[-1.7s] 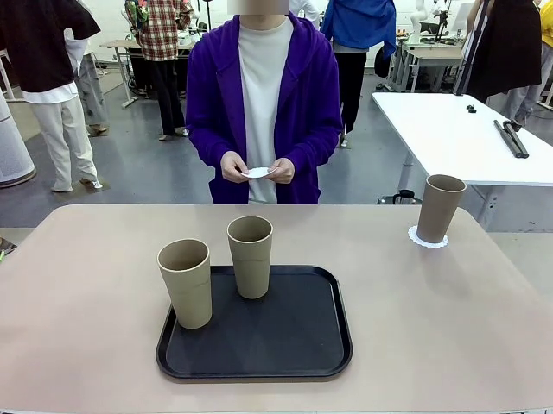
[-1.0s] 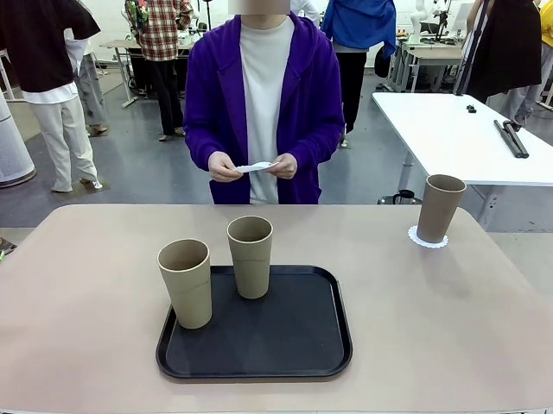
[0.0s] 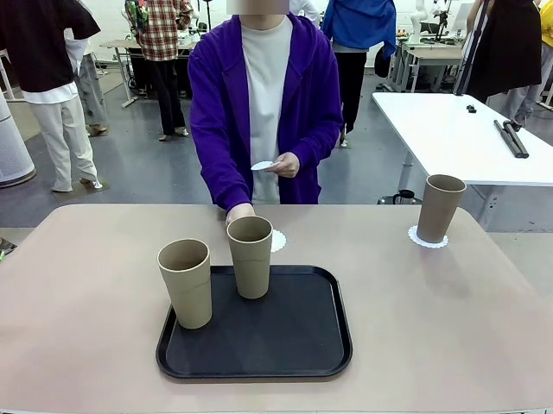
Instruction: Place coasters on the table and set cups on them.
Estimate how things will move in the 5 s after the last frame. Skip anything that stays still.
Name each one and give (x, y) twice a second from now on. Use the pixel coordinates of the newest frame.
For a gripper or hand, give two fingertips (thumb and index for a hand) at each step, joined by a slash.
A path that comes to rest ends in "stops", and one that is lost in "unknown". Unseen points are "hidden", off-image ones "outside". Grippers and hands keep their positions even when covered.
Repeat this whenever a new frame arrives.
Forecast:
white paper coaster: (265, 166) (257, 174) (250, 181) (245, 184) (249, 182) (253, 181) (256, 180) stops
hand on the left: (251, 228)/(244, 235) (246, 198)/(243, 205) (241, 181)/(240, 188) (235, 185)/(234, 191) (239, 184)/(238, 190) (244, 182)/(243, 188) (247, 181)/(246, 187) stops
hand on the right: (273, 162)/(266, 169) (264, 171)/(259, 178) (257, 178)/(253, 185) (250, 180)/(250, 187) (254, 179)/(255, 186) (258, 178)/(260, 184) (261, 177)/(264, 183) stops
robot's right gripper: outside outside outside outside outside outside outside outside (522, 150)/(525, 158) (465, 171)/(453, 184) (468, 161)/(457, 175)

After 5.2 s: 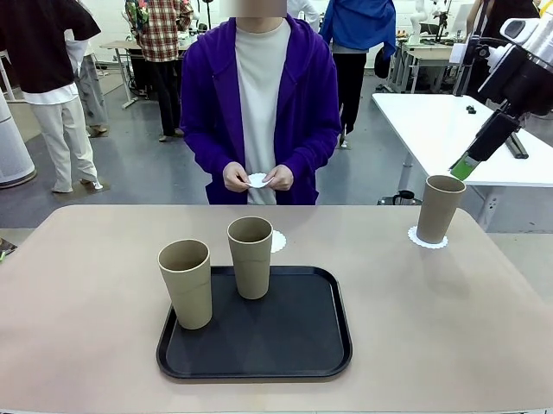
robot's right gripper: (467, 161)/(456, 175) (376, 182)/(384, 209) (316, 178)/(317, 204) (314, 212)/(317, 232) (309, 221)/(312, 243) (306, 224)/(309, 245) (294, 235)/(296, 259) (286, 249)/(287, 271) (268, 257)/(270, 279) stops

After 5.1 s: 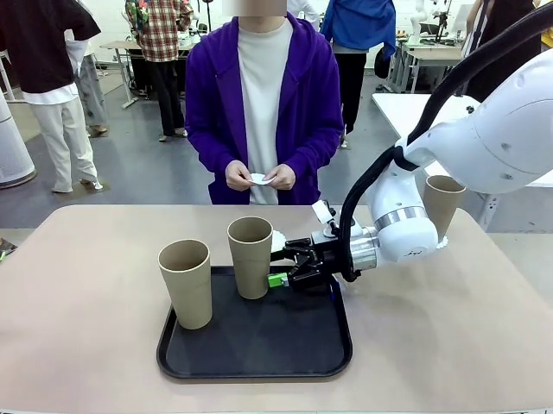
tall beige cup: (251, 257) (247, 255) (245, 253) (244, 254) (241, 257) (243, 239) (247, 217) (250, 196) (253, 178) (264, 173) (276, 182)
robot's right gripper: (267, 259)/(268, 281) (259, 259)/(261, 280) (252, 257)/(254, 279) (251, 258)/(253, 280) (238, 262)/(243, 283) (229, 272)/(230, 275) (235, 257)/(241, 275) (246, 199)/(247, 210) (248, 184)/(246, 196) (258, 186)/(258, 198) (272, 195)/(272, 207)

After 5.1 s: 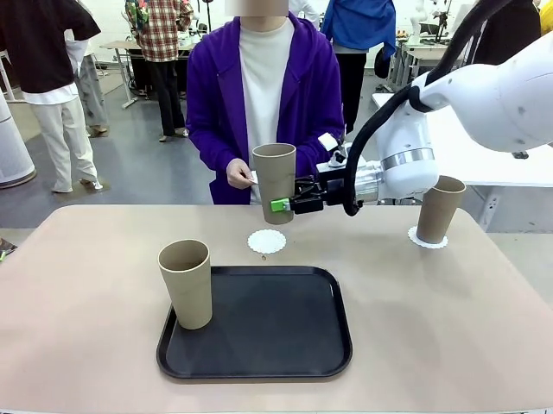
tall beige cup: (276, 182) (275, 182) (274, 182) (269, 190) (266, 198) (265, 206) (264, 209) (265, 212) (265, 213) (267, 213) (271, 214)
robot's right gripper: (270, 193)/(271, 206) (268, 192)/(268, 204) (268, 192)/(268, 204) (263, 199)/(263, 211) (260, 206)/(260, 221) (259, 213)/(259, 228) (258, 216)/(258, 231) (260, 218)/(261, 235) (261, 221)/(263, 239) (266, 221)/(268, 238) (276, 221)/(278, 238)

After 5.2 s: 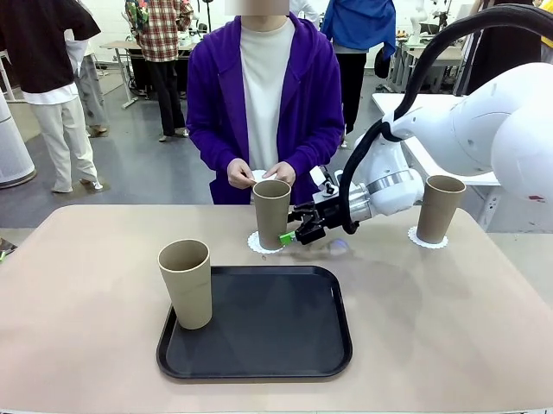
robot's right gripper: (279, 223)/(281, 239) (288, 224)/(288, 239) (314, 223)/(309, 235) (347, 217)/(328, 226) (368, 202)/(340, 211) (369, 206)/(341, 215) (369, 206)/(341, 215) (369, 206)/(341, 215) (436, 220)/(404, 222) (503, 231)/(470, 220) (507, 212)/(512, 187)

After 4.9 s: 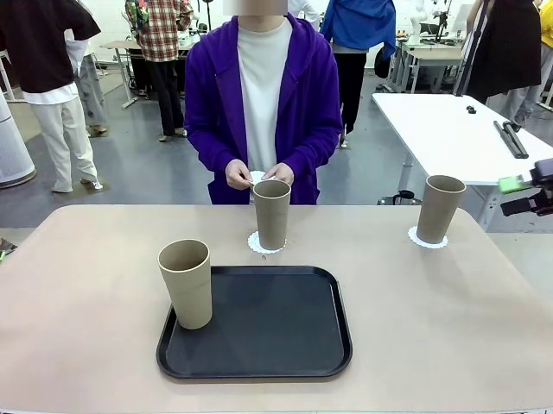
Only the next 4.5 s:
white paper coaster: (260, 177) (260, 177) (261, 177) (221, 185) (105, 229) (98, 242) (94, 250) stops
hand on the left: (251, 179)/(252, 185) (251, 179)/(252, 185) (253, 179)/(254, 185) (210, 180)/(211, 185) (100, 215)/(88, 214) (90, 212)/(89, 216) (172, 192)/(174, 200) (261, 174)/(261, 183) (262, 173)/(263, 182) (267, 176)/(264, 185)
hand on the right: (263, 177)/(268, 182) (264, 177)/(269, 183) (265, 178)/(270, 183) (258, 168)/(260, 177) (254, 162)/(246, 172) (252, 164)/(245, 175) (251, 166)/(246, 176) (250, 167)/(246, 176) (250, 167)/(246, 176) (257, 171)/(251, 179)
robot's left gripper: outside/(3, 257) outside/(3, 257) outside/(3, 257) outside/(3, 257) outside/(3, 257) outside/(3, 257) outside/(3, 257) outside/(3, 257) (23, 196)/(20, 217) (64, 249)/(51, 232)
robot's right gripper: (503, 210)/(501, 188) (513, 240)/(529, 208) (521, 247)/(535, 214) stops

